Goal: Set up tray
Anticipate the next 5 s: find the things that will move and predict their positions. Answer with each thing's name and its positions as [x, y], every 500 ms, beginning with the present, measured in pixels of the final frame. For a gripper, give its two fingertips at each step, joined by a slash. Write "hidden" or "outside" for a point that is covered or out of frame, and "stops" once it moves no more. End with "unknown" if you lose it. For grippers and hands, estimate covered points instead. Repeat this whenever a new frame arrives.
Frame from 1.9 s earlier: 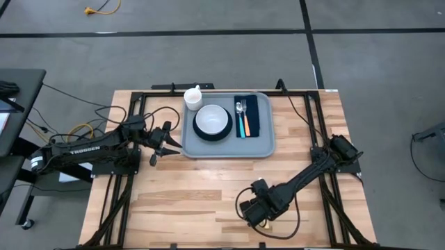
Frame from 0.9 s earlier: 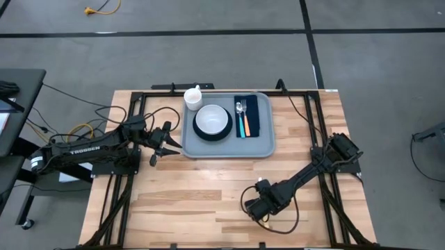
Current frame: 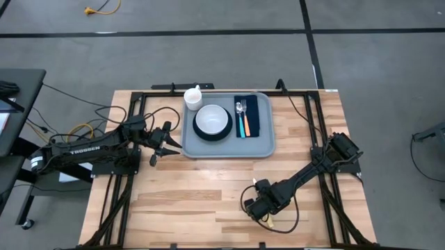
yellow-handled knife: [263, 203] [256, 199] [248, 192] [244, 174] [246, 143] [249, 117] [248, 113] [251, 114] stops
robot's right gripper: [261, 204]/[263, 203] [256, 201]/[257, 201] [249, 198]/[249, 198] [245, 176]/[245, 176] [247, 145]/[247, 144] [251, 117]/[252, 117] [248, 116]/[249, 116] [253, 117]/[253, 117] stops

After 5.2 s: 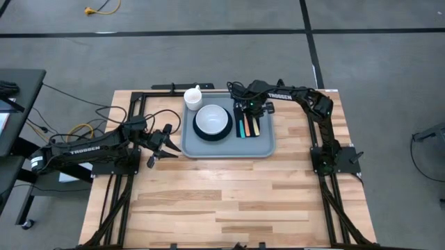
robot's left gripper: [181, 152]/[179, 157] [181, 152]/[179, 157] [181, 152]/[179, 157] [181, 152]/[179, 157] [178, 153]/[175, 158] [169, 146]/[167, 151] [170, 144]/[168, 150] [170, 144]/[168, 149] [170, 145]/[169, 150] [172, 146]/[170, 151] [171, 157]/[168, 161]
robot's right gripper: [252, 119]/[254, 118] [252, 118]/[254, 118] [251, 119]/[254, 118] [252, 119]/[257, 118] [265, 126]/[270, 122] [260, 143]/[263, 137] [246, 161]/[247, 155] [241, 148]/[243, 141] [257, 155]/[256, 149] [262, 154]/[262, 148] [261, 153]/[261, 147]

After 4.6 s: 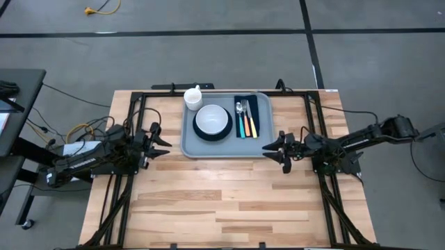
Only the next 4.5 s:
robot's left gripper: [172, 146]/[170, 151] [171, 156]/[169, 161] [172, 158]/[169, 163] stops
robot's right gripper: [262, 154]/[262, 148] [260, 154]/[260, 148] [265, 144]/[266, 137] [281, 142]/[280, 134] [281, 146]/[281, 139] [278, 152]/[278, 145] stops

